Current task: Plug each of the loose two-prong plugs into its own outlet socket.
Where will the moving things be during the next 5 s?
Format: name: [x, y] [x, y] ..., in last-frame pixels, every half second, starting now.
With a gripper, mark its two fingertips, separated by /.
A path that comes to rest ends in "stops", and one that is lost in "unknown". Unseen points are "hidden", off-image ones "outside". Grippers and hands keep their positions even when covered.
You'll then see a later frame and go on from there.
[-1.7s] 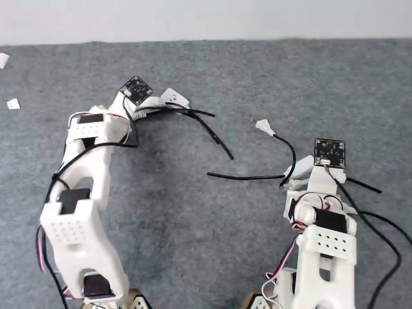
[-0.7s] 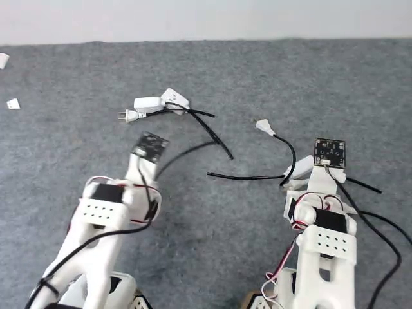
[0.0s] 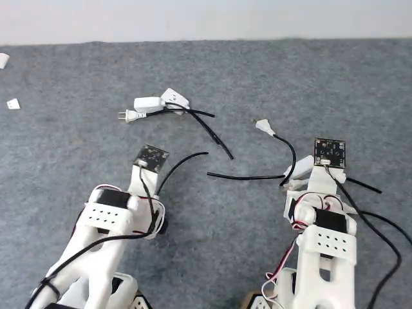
white outlet socket with black cord: [149, 213] [149, 213] [149, 213] [157, 217] [167, 222] stops
left gripper: [140, 212]/[164, 226] [137, 213]/[159, 224] [134, 214]/[155, 223] [144, 216]/[163, 226] [158, 218]/[177, 231] [156, 216]/[174, 228] [153, 214]/[169, 227] stops
right gripper: [294, 203]/[306, 205] [294, 203]/[306, 205] [294, 203]/[306, 205] [294, 203]/[306, 205] [294, 203]/[307, 205] [303, 204]/[316, 209] [342, 213]/[351, 224] [345, 210]/[354, 227] [345, 201]/[356, 224] [344, 198]/[355, 221] [344, 195]/[355, 218]

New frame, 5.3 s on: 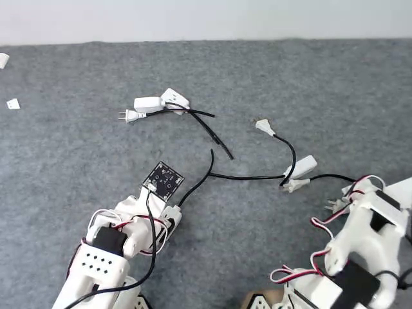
white two-prong plug with black cord: [341, 207] [339, 204] [339, 204] [338, 204] [337, 206] [334, 207] [331, 205] [329, 201] stops
right gripper: [344, 194]/[355, 216] [342, 195]/[354, 215] [348, 193]/[359, 214] [342, 196]/[353, 216] [339, 196]/[350, 216] [336, 196]/[348, 215] [332, 194]/[345, 212] [329, 191]/[341, 207] [328, 191]/[341, 206] stops

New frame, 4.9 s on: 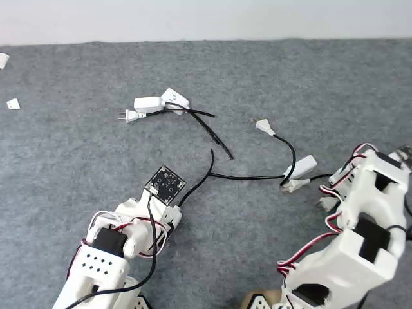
white outlet socket with black cord: [167, 222] [167, 222] [167, 221] [167, 217] [166, 213] [165, 210] [162, 210] [159, 210] [159, 210] [160, 211] [170, 212]
white two-prong plug with black cord: [330, 203] [318, 195] [309, 188] [308, 188] [308, 189] [307, 189] stops
left gripper: [154, 218]/[171, 231] [155, 218]/[172, 233] [156, 218]/[174, 233] [158, 216]/[176, 229] [160, 214]/[178, 226] [161, 212]/[180, 223] [157, 211]/[181, 224] [151, 212]/[178, 226] [148, 207]/[169, 218] [151, 209]/[172, 221] [161, 211]/[182, 221]
right gripper: [330, 192]/[341, 207] [317, 185]/[328, 198] [307, 180]/[317, 191] [307, 180]/[317, 192] [306, 181]/[316, 192] [306, 181]/[316, 193] stops

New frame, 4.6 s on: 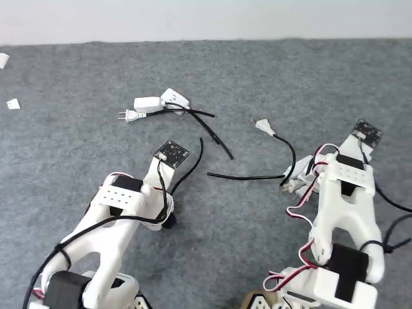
white outlet socket with black cord: [160, 212] [172, 212] [183, 212] [187, 210] [185, 206] stops
white two-prong plug with black cord: [305, 191] [305, 191] [305, 191] [305, 191] [305, 191] [304, 191] [300, 190] [284, 193] [247, 177] [205, 185] [191, 192]
left gripper: [151, 210]/[173, 223] [163, 212]/[184, 221] [174, 214]/[195, 218] [178, 210]/[199, 213] [177, 202]/[198, 205] [174, 200]/[204, 203] [161, 200]/[201, 206] [121, 196]/[162, 197] [109, 205]/[143, 204] [120, 211]/[146, 216] [141, 212]/[156, 220]
right gripper: [303, 183]/[314, 194] [303, 183]/[314, 194] [303, 183]/[314, 194] [303, 183]/[314, 194] [303, 183]/[314, 194] [302, 183]/[313, 194] [297, 182]/[309, 192] [279, 186]/[293, 192] [240, 175]/[255, 175] [197, 187]/[212, 180] [184, 194]/[198, 186]

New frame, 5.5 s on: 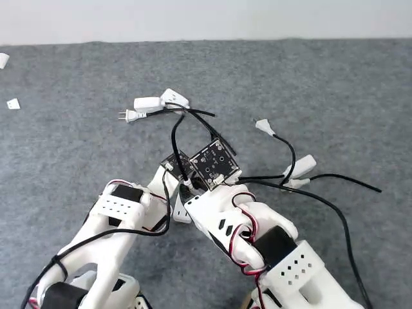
white outlet socket with black cord: [185, 206] [185, 206] [185, 206] [185, 206] [185, 206] [184, 207] [184, 209] [186, 209] [189, 212] [191, 213] [195, 221]
white two-prong plug with black cord: [191, 192] [195, 188] [198, 182] [194, 180] [189, 192] [187, 195] [186, 198] [187, 200] [191, 202] [192, 203] hidden
left gripper: [151, 216]/[164, 226] [151, 216]/[165, 227] [153, 216]/[166, 227] [131, 215]/[145, 223] [126, 212]/[141, 220] stops
right gripper: [184, 194]/[198, 187] [188, 189]/[203, 183] [191, 183]/[205, 178] [187, 180]/[202, 176] [181, 192]/[196, 188] [179, 195]/[194, 190] [178, 200]/[193, 193] [179, 202]/[194, 195] [182, 205]/[197, 197] [185, 206]/[199, 198] [190, 214]/[204, 205]

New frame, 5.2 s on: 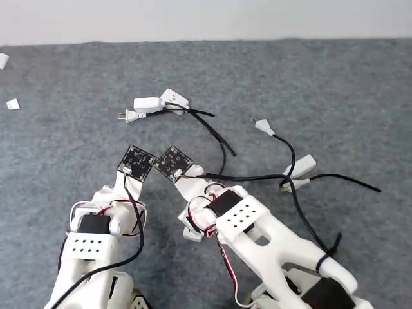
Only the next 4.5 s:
white outlet socket with black cord: [196, 224] [206, 229] [214, 229] [220, 227] hidden hidden hidden hidden hidden [395, 248]
left gripper: [126, 212]/[141, 220] [125, 212]/[140, 219] [124, 211]/[139, 218] [124, 211]/[139, 218] [124, 210]/[140, 217] [125, 210]/[141, 216] [127, 205]/[146, 212] [129, 200]/[151, 207] stops
right gripper: [192, 218]/[205, 209] [199, 224]/[213, 214] [206, 223]/[220, 214] [239, 222]/[253, 218] [310, 230]/[321, 233] [381, 237]/[389, 247] outside outside [357, 169]/[373, 186] [307, 149]/[328, 164]

